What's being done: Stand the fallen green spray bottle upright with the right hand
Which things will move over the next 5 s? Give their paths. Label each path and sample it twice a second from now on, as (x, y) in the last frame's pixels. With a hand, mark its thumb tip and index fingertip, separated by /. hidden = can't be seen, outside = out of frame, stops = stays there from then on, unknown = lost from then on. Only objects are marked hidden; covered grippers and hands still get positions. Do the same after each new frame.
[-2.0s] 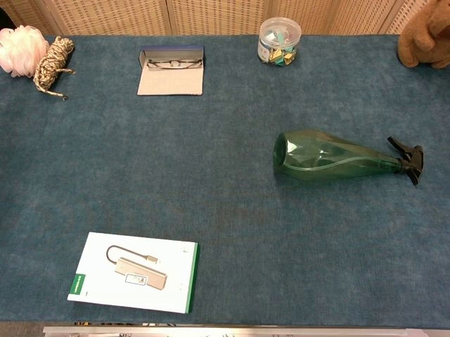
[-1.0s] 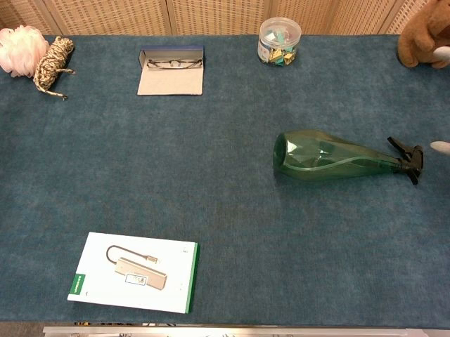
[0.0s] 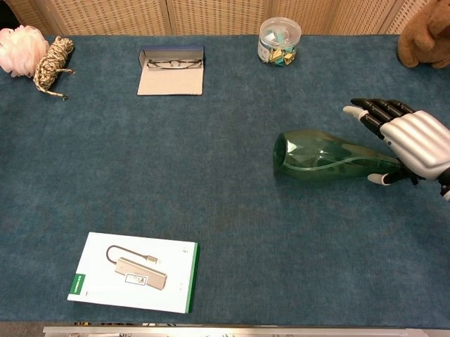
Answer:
green spray bottle: (339, 158) (338, 152) (342, 134) (343, 130) (342, 131) (342, 131) (342, 131) (350, 143) (374, 167) (401, 177) (424, 178)
right robot hand: (369, 177)/(345, 109) (363, 171)/(341, 104) (373, 141)/(358, 73) (368, 140)/(354, 68) (363, 107)/(333, 58) (342, 80)/(303, 66) (317, 93)/(280, 94) (315, 122)/(277, 127) (336, 154)/(294, 162) (370, 175)/(325, 184) (404, 179)/(355, 187)

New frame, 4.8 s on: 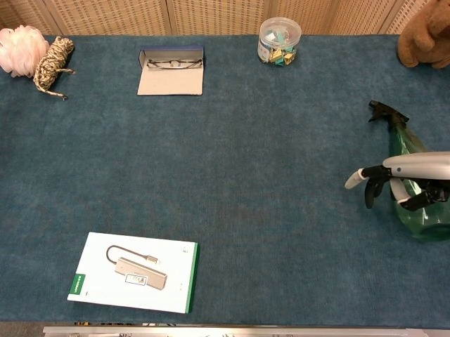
green spray bottle: (418, 179) (435, 177) (445, 172) (449, 166) stops
right robot hand: (394, 179)/(347, 187) (423, 180)/(371, 187) (445, 176)/(401, 180) (449, 171)/(427, 169) (449, 169)/(436, 164) (449, 170)/(415, 160) (447, 145)/(399, 117) outside outside outside outside

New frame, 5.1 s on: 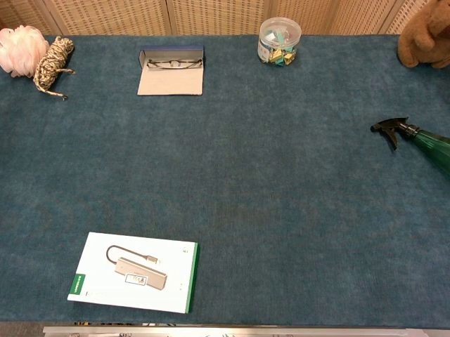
green spray bottle: (449, 163) (449, 163) (442, 161) (429, 166) (417, 172) (412, 177) (411, 178) (411, 178) (411, 178) (411, 181) (411, 183)
right robot hand: outside (449, 137)/(448, 72) (432, 136)/(416, 75) (399, 137)/(382, 73) (374, 150)/(352, 87) (366, 161)/(339, 95) (380, 164)/(348, 91) (437, 198)/(392, 129) (447, 204)/(406, 139) (448, 205)/(406, 141) (446, 207)/(404, 145)

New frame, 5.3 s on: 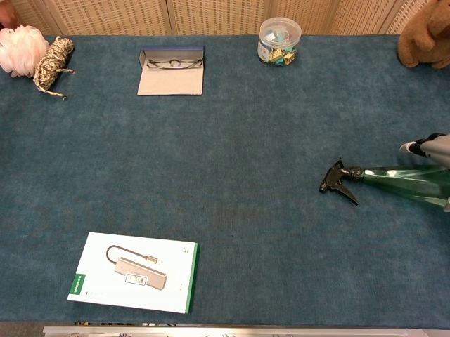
green spray bottle: (411, 183) (410, 185) (408, 183) (395, 166) (354, 126) (311, 98) (285, 83) (287, 81) (287, 85) (291, 90) (297, 91)
right robot hand: (444, 209)/(401, 148) (440, 212)/(395, 157) (436, 210)/(396, 157) (422, 196)/(387, 142) (360, 157)/(344, 96) (311, 136)/(312, 67) (280, 123)/(294, 51) (277, 117)/(297, 54) (276, 119)/(297, 59) (278, 126)/(293, 62) (289, 127)/(301, 55)

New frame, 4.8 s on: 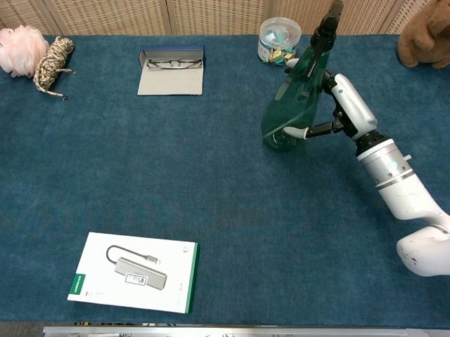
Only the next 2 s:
right robot hand: (284, 129)/(288, 62) (306, 120)/(333, 38) (356, 100)/(401, 0) (442, 84)/(449, 0) outside

